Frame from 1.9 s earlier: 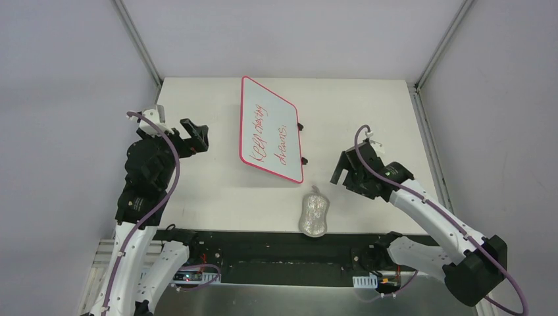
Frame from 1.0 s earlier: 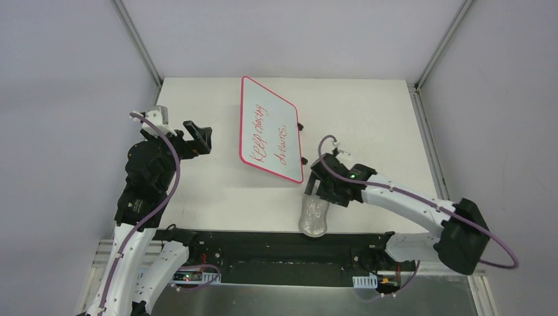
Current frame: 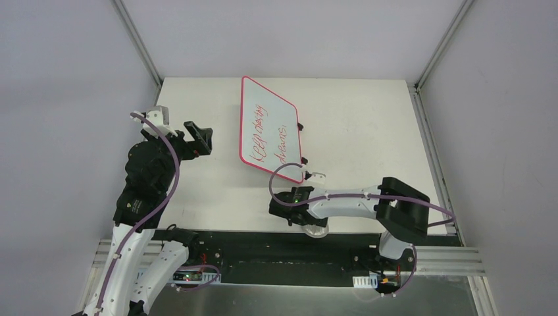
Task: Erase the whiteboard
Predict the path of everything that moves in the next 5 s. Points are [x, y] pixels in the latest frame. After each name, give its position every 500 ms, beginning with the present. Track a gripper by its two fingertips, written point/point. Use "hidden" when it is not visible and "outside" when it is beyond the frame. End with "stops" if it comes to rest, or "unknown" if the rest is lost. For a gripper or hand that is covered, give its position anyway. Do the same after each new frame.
silver sponge: [316, 216] [316, 213] [321, 204] [327, 176] [305, 119] [289, 106] [282, 107] [268, 103] [270, 102] [283, 108] [258, 104]
left gripper: [187, 123]/[177, 131] [190, 121]/[179, 129] [194, 118]/[184, 126] [211, 103]/[201, 110] [225, 82]/[217, 87] [228, 87]/[223, 89] [228, 91]/[224, 92] stops
right gripper: [304, 221]/[323, 224] [307, 221]/[320, 224] [314, 211]/[321, 214] [326, 181]/[329, 183] [304, 117]/[306, 119] [288, 105]/[289, 108] [277, 106]/[278, 109] [261, 104]/[262, 106] [262, 103]/[263, 105] [274, 107]/[275, 110] [251, 108]/[252, 110]

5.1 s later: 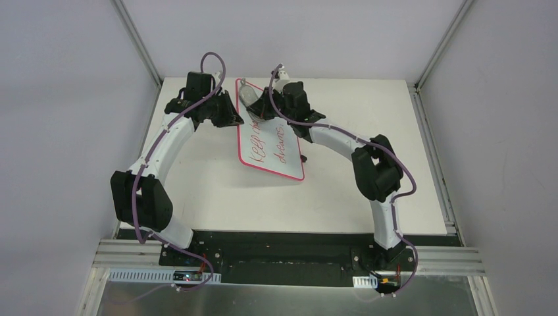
silver sponge: [253, 103] [275, 111] [287, 114] [250, 110] [281, 112] [262, 116] [258, 116] [274, 114] [251, 120] [266, 117] [270, 117]
right gripper: [247, 107]/[248, 110] [267, 111]/[268, 113] [279, 114]/[280, 117] [244, 114]/[245, 117] [273, 112]/[274, 114] [255, 120]/[256, 123] [251, 121]/[252, 124] [266, 115]/[267, 118] [245, 124]/[246, 127] [258, 119]/[259, 121] [262, 117]/[262, 120]

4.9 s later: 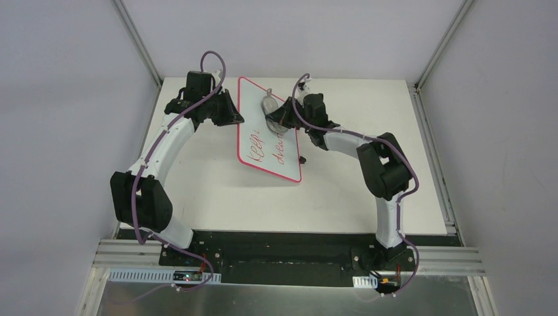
silver sponge: [275, 115] [250, 123] [271, 128] [269, 122] [267, 115] [268, 119] [263, 126] [260, 130] [253, 132] [263, 135] [258, 136]
right gripper: [266, 115]/[267, 118] [243, 126]/[243, 128] [263, 127]/[264, 130] [260, 121]/[261, 124] [257, 115]/[258, 118] [258, 120]/[259, 122] [254, 128]/[255, 131] [250, 132]/[251, 134] [243, 132]/[243, 134] [252, 135]/[253, 138] [247, 137]/[248, 139]

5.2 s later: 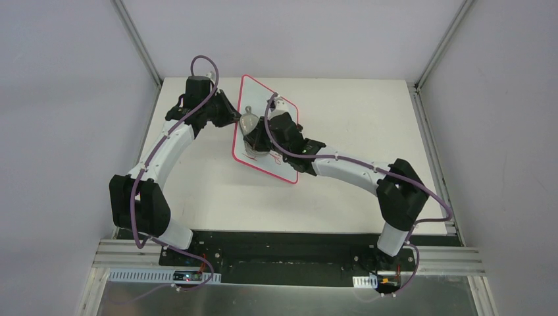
silver sponge: [254, 135] [251, 138] [248, 141] [266, 155] [260, 153] [262, 150] [271, 151] [255, 142] [269, 148] [256, 141] [268, 147]
left gripper: [221, 91]/[219, 93] [221, 91]/[219, 93] [221, 91]/[219, 93] [222, 90]/[219, 92] [224, 89]/[221, 90] [224, 88]/[221, 90] [225, 87]/[222, 89] [225, 88]/[222, 90] [225, 87]/[222, 89] [226, 88]/[223, 90] [233, 92]/[228, 95]
right gripper: [243, 137]/[244, 140] [241, 140]/[241, 142] [236, 143]/[237, 145] [256, 157]/[257, 159] [250, 155]/[251, 157] [251, 151]/[252, 154] [260, 151]/[261, 153] [243, 142]/[244, 145] [259, 148]/[260, 151] [245, 141]/[246, 144] [257, 147]/[258, 149]

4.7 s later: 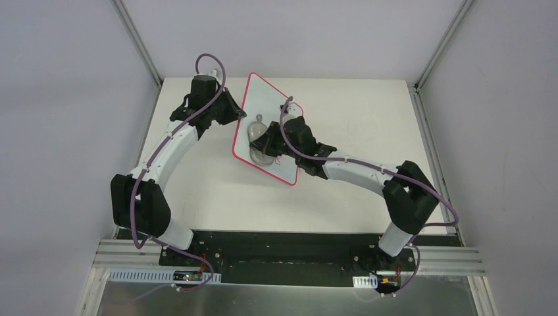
silver sponge: [261, 143] [273, 150] [284, 157] [293, 165] [288, 161] [280, 154] [286, 154] [278, 151] [280, 152] [276, 149] [274, 145]
left gripper: [226, 88]/[223, 90] [239, 94]/[232, 98] [245, 102]/[236, 107] [237, 113]/[231, 116] [232, 115]/[228, 117] stops
right gripper: [249, 143]/[250, 146] [262, 149]/[263, 152] [274, 155]/[275, 158] [287, 161]/[288, 164] [280, 161]/[281, 163] [269, 154]/[270, 157] [276, 153]/[277, 156] [268, 151]/[269, 153] [270, 151]/[270, 154] [266, 149]/[267, 151] [264, 145]/[265, 148]

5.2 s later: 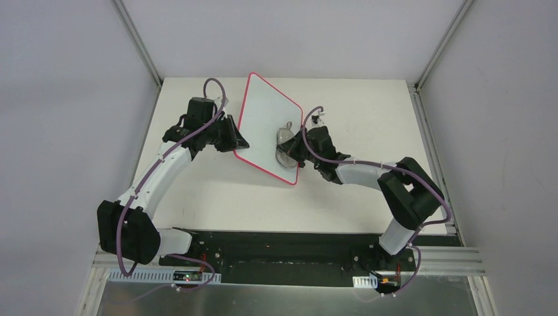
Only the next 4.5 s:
silver sponge: [287, 148] [278, 141] [277, 137] [285, 134] [275, 133] [295, 135] [282, 126] [293, 127] [278, 116] [292, 123]
right gripper: [277, 146]/[278, 148] [268, 140]/[269, 142] [267, 136]/[268, 138] [274, 132]/[275, 135] [264, 131]/[265, 134] [286, 133]/[287, 135] [272, 125]/[273, 128] [284, 126]/[285, 128] [268, 115]/[269, 118] [283, 120]/[284, 123]

